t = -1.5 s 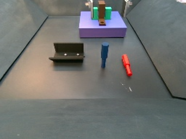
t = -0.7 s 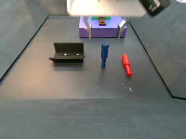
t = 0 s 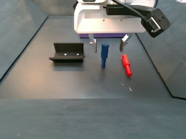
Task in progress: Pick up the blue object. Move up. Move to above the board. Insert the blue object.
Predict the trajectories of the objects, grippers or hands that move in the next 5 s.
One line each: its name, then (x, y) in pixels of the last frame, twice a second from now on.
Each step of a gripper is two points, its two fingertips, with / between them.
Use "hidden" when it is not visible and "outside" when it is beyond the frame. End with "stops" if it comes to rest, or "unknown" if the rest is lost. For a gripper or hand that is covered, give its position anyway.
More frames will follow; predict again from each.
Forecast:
blue peg: (104, 55) (106, 54) (109, 54) (110, 54) (111, 54) (114, 36) (117, 13) (119, 1) hidden hidden hidden
gripper: (95, 51)/(119, 51) (96, 52)/(120, 51) (103, 52)/(114, 52) (104, 51)/(114, 51) (105, 50)/(115, 50) (104, 47)/(115, 47) (109, 11)/(123, 11) outside outside outside outside

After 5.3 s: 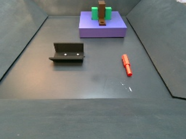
blue peg: hidden (97, 1) (99, 1) (100, 1) (100, 1) (100, 1) (100, 2) (100, 2) (100, 4) (100, 5) (100, 7)
gripper: outside outside outside outside outside outside outside outside outside (95, 2)/(102, 1) (96, 4)/(102, 3)

